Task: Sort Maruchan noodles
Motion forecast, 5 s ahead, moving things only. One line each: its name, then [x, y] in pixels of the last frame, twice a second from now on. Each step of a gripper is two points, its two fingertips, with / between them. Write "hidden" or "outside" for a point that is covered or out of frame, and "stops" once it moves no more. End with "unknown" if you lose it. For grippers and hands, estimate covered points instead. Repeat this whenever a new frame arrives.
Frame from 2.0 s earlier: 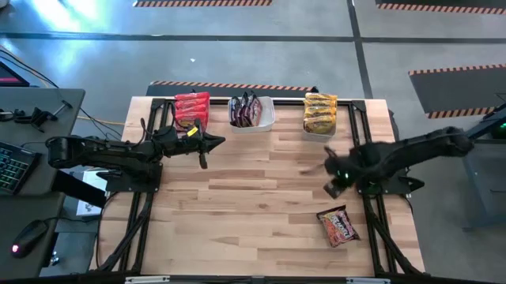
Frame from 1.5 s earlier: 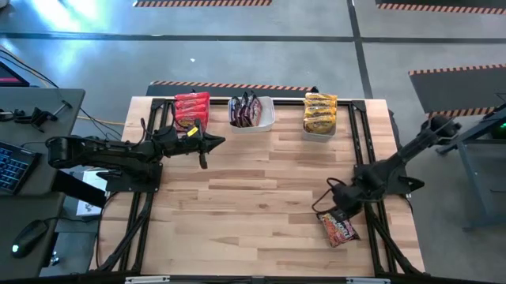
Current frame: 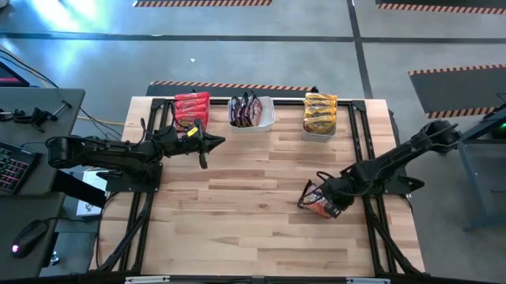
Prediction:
dark Maruchan noodle packet: [318, 200] [303, 194] [294, 191] [293, 192] [292, 193] [292, 193] [291, 192] [290, 191] [287, 191] [281, 191] [276, 190]
robot's left gripper: [226, 139]/[226, 139] [226, 139]/[226, 139] [238, 151]/[238, 151] [264, 175]/[264, 178] [268, 177]/[268, 183] stops
robot's right gripper: [338, 210]/[338, 210] [318, 187]/[318, 187] [303, 177]/[303, 177] [311, 179]/[311, 178] [301, 178]/[306, 172] [293, 181]/[293, 180] [286, 174]/[286, 174] [285, 176]/[288, 168] [281, 182]/[283, 177] [280, 177]/[280, 177] [275, 175]/[275, 175]

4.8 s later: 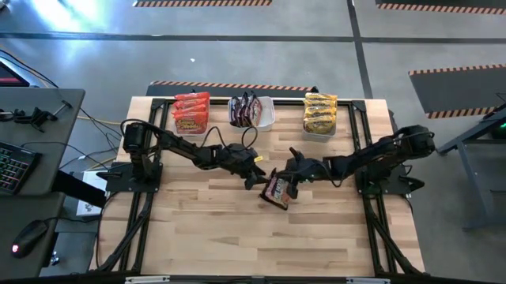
robot's left gripper: [266, 176]/[268, 182] [265, 175]/[267, 182] [265, 175]/[266, 183] [260, 189]/[260, 197] [258, 180]/[259, 188] [256, 192]/[257, 197] [258, 191]/[258, 201] [261, 194]/[261, 204] [267, 193]/[267, 197] [269, 187]/[269, 187] [269, 187]/[269, 187]
robot's right gripper: [276, 176]/[276, 176] [273, 174]/[273, 174] [273, 174]/[273, 174] [274, 171]/[274, 171] [275, 169]/[275, 169] [276, 169]/[276, 169] [277, 169]/[277, 169] [276, 169]/[276, 169] [277, 168]/[277, 168] [286, 171]/[290, 164] [283, 175]/[286, 170]

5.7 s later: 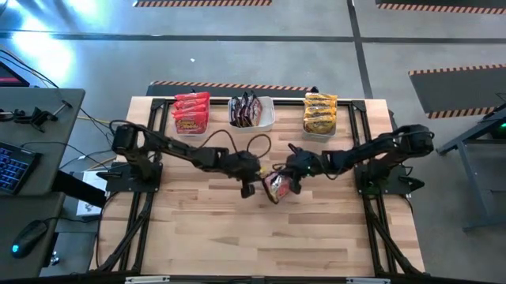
dark Maruchan noodle packet: [277, 185] [274, 184] [272, 183] [271, 182] [272, 183] [276, 182] [273, 172] [270, 161] [269, 153] stops
robot's left gripper: [261, 179]/[261, 179] [258, 178]/[259, 181] [254, 170]/[256, 176] [259, 168]/[260, 174] [262, 168]/[263, 177] [272, 178]/[272, 186] [273, 182]/[272, 185] [272, 173]/[272, 173] [269, 144]/[269, 144] [264, 158]/[264, 161] [264, 165]/[266, 175]
robot's right gripper: [280, 173]/[280, 173] [277, 171]/[277, 171] [276, 170]/[276, 170] [275, 169]/[275, 169] [274, 169]/[274, 169] [274, 169]/[274, 169] [274, 169]/[274, 169] [290, 157]/[291, 153] [303, 142]/[306, 138] stops

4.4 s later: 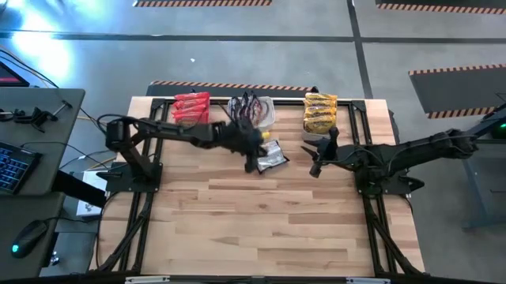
dark Maruchan noodle packet: [270, 156] [270, 156] [270, 156] [270, 156] [270, 155] [269, 155] [267, 155] [268, 156] [270, 156] [270, 147] [263, 112]
robot's left gripper: [268, 152]/[268, 154] [264, 167]/[266, 176] [263, 160]/[264, 166] [264, 163]/[264, 163] [266, 163]/[266, 163] [266, 164]/[266, 164] [264, 154]/[265, 158] [262, 153]/[263, 165] [262, 153]/[262, 163] [260, 152]/[260, 154] [263, 109]/[264, 110]
robot's right gripper: [302, 146]/[304, 142] [302, 145]/[304, 141] [302, 145]/[304, 141] [299, 152]/[301, 146] [285, 166]/[287, 155] [280, 161]/[281, 156] [278, 159]/[278, 159] [270, 157]/[270, 157] [268, 157]/[268, 157] [272, 151]/[274, 145] [307, 136]/[308, 134]

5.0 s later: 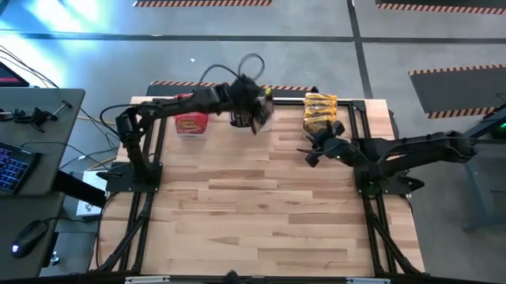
robot's left gripper: [263, 109]/[264, 110] [265, 100]/[266, 101] [260, 95]/[261, 95] [260, 101]/[262, 101] [257, 97]/[259, 97] [257, 100]/[260, 100] [259, 97]/[265, 99] [261, 101]/[261, 101] [244, 127]/[244, 127] [238, 130]/[238, 130] [241, 125]/[241, 125]

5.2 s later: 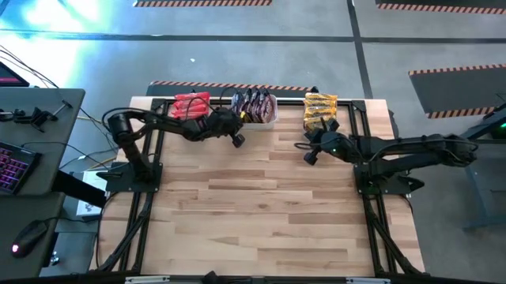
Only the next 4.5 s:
robot's left gripper: [242, 125]/[242, 125] [243, 134]/[243, 134] [229, 138]/[229, 138] [216, 139]/[216, 139] [208, 140]/[208, 140] [204, 136]/[204, 136] [193, 132]/[193, 132] stops
robot's right gripper: [305, 134]/[305, 134] [303, 143]/[303, 143] [315, 143]/[315, 143] [322, 143]/[322, 143] [323, 142]/[323, 142] [322, 140]/[322, 140] [323, 138]/[323, 138] [326, 129]/[326, 129] stops

